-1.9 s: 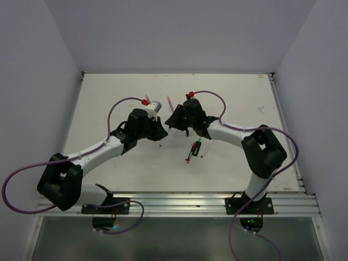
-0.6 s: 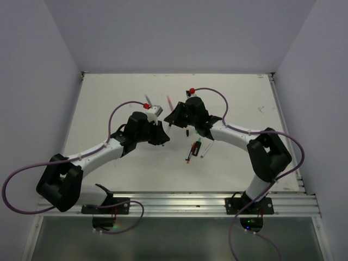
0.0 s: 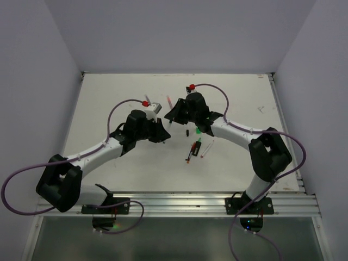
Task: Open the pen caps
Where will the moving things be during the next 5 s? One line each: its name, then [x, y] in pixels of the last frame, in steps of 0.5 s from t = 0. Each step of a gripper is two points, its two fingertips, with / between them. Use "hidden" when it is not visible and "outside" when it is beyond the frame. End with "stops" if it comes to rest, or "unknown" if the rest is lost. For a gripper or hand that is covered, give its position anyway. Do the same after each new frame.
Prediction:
white marker with teal tip: [167, 133] [168, 123] [167, 119] [167, 116] [168, 112] [168, 109] [176, 105] [175, 114] [169, 126] [165, 131] [164, 132]
teal cap: [171, 121] [171, 112] [170, 107] [170, 104] [171, 100] [172, 97] [181, 94] [178, 103] [172, 115] [168, 119] [167, 121]
robot's left gripper: [169, 136]/[170, 137] [169, 128]/[171, 128] [168, 124]/[170, 124] [169, 121]/[170, 122] [169, 118]/[170, 119] [168, 118]/[170, 118] [161, 138]/[173, 142] [159, 135]/[173, 140] [161, 129]/[173, 134] [165, 127]/[172, 130] [168, 129]/[169, 129]
robot's right gripper: [166, 116]/[168, 116] [167, 106]/[168, 107] [165, 102]/[167, 102] [166, 98]/[167, 99] [167, 94]/[169, 94] [168, 90]/[170, 91] [186, 80]/[187, 81] [174, 100]/[176, 100] [165, 111]/[167, 111] [161, 114]/[162, 114] [161, 114]/[162, 114]

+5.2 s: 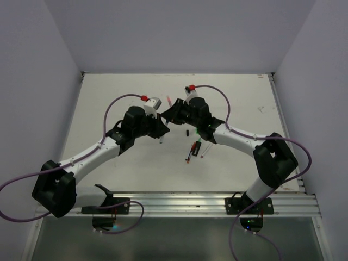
white marker with teal tip: [164, 133] [164, 132] [164, 129] [165, 126] [167, 121] [170, 118] [170, 123] [168, 144] [165, 150] [161, 151] [161, 152]
teal cap: [167, 121] [167, 120] [167, 118] [167, 114] [169, 110] [172, 106] [173, 103] hidden hidden hidden hidden
robot's left gripper: [168, 130]/[169, 130] [169, 129]/[169, 129] [169, 126]/[169, 126] [170, 124]/[170, 124] [172, 120]/[172, 120] [174, 116]/[175, 117] [178, 119]/[178, 120] [176, 150]/[177, 150] [166, 148]/[166, 148] [163, 150]/[163, 150] [163, 150]/[163, 150]
robot's right gripper: [161, 114]/[163, 115] [162, 113]/[163, 113] [161, 109]/[163, 109] [162, 106]/[164, 106] [164, 101]/[165, 101] [166, 97]/[168, 97] [170, 81]/[172, 81] [195, 41]/[196, 41] [182, 92]/[184, 92] [180, 124]/[182, 124] [182, 128]/[184, 128]

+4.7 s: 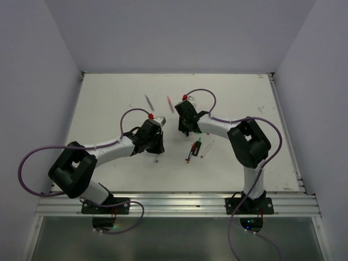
white marker with teal tip: [161, 152] [161, 152] [161, 153] [163, 153] [172, 149] [178, 147] stops
purple pen: [150, 103] [150, 103] [150, 103] [150, 103] [150, 103] [150, 103] [150, 103] [150, 103] [150, 103] [149, 103] [145, 111]
robot's left gripper: [163, 150]/[163, 150] [162, 150]/[163, 150] [162, 150]/[163, 150] [164, 152]/[165, 152] [171, 147]/[173, 147] [177, 143]/[182, 143] [165, 133]/[181, 133] [140, 103]/[157, 98] [139, 104]/[151, 101] [142, 105]/[151, 103] [144, 109]/[144, 109]
robot's right gripper: [182, 128]/[184, 128] [181, 127]/[183, 127] [180, 127]/[183, 127] [180, 128]/[185, 129] [181, 107]/[192, 109] [197, 111]/[207, 114] [204, 104]/[219, 108] [216, 101]/[237, 106] [217, 105]/[237, 109] [217, 111]/[238, 114] [214, 114]/[233, 117]

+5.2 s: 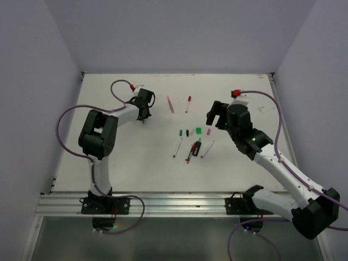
purple pen: [143, 115] [151, 124] [158, 130] [160, 130] [160, 129] [160, 129] [160, 130] [160, 131] [160, 127] [160, 123] [160, 119]
translucent lilac cap: hidden [157, 116] [163, 119] [165, 120] [165, 120] [165, 120] [164, 121] [164, 121] [163, 117] [163, 113] [163, 109]
robot's left gripper: [143, 115]/[143, 115] [149, 126]/[149, 126] [160, 130]/[160, 130] [161, 130]/[161, 130] [162, 127]/[162, 127] [162, 128]/[162, 128] [156, 130]/[166, 133] [160, 134]/[165, 136] [163, 134]/[164, 135] [163, 128]/[165, 128] [164, 124]/[165, 124]
robot's right gripper: [208, 114]/[226, 116] [179, 114]/[194, 116] [161, 111]/[172, 114] [158, 114]/[166, 117] [157, 116]/[162, 118] [159, 116]/[161, 117] [159, 116]/[161, 117] [158, 118]/[160, 118] [157, 116]/[159, 116] [157, 107]/[159, 108] [157, 102]/[159, 102]

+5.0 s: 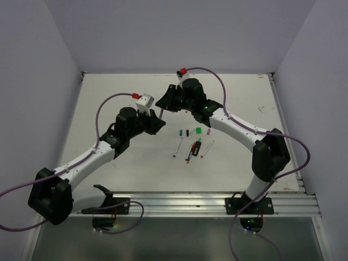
purple pen: [160, 119] [161, 130] [162, 142] [160, 144] [156, 142] [152, 140] [154, 142] [158, 143] [164, 142] [170, 142] [173, 144]
translucent lilac cap: [163, 109] hidden hidden hidden hidden hidden [175, 131] stops
robot's left gripper: [164, 124]/[165, 124] [165, 120]/[166, 120] [164, 152]/[165, 153] [157, 149]/[158, 149] [152, 146]/[153, 146] [152, 146]/[154, 146] [153, 148]/[155, 149] [157, 151]/[158, 151] [164, 148]/[165, 148] [170, 146]/[173, 147] [167, 145]/[173, 146]
robot's right gripper: [157, 102]/[159, 102] [158, 98]/[160, 98] [199, 43]/[201, 44] [186, 70]/[188, 71] [169, 124]/[171, 124] [174, 128]/[176, 128] [174, 128]/[178, 128] [173, 125]/[179, 126] [179, 101]/[191, 104] [192, 109]/[203, 112] [193, 108]/[205, 112]

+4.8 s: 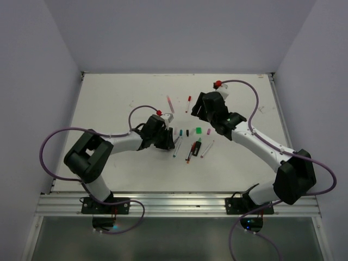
coral pink pen: [170, 104] [170, 104] [170, 104] [170, 104] [170, 104] [162, 111] [162, 118] [164, 123] stops
robot's left gripper: [170, 146]/[174, 147] [157, 134]/[173, 136] [157, 108]/[172, 107] [163, 101]/[174, 100] [164, 104]/[172, 104] [162, 110]/[162, 110] [161, 113]/[161, 113] [164, 124]/[164, 124] stops
robot's right gripper: [194, 108]/[205, 112] [191, 105]/[203, 108] [194, 105]/[207, 107] [198, 108]/[211, 110] [199, 110]/[212, 113] [196, 112]/[208, 114] [180, 105]/[190, 108] [163, 109]/[171, 113] [161, 111]/[166, 114] stops

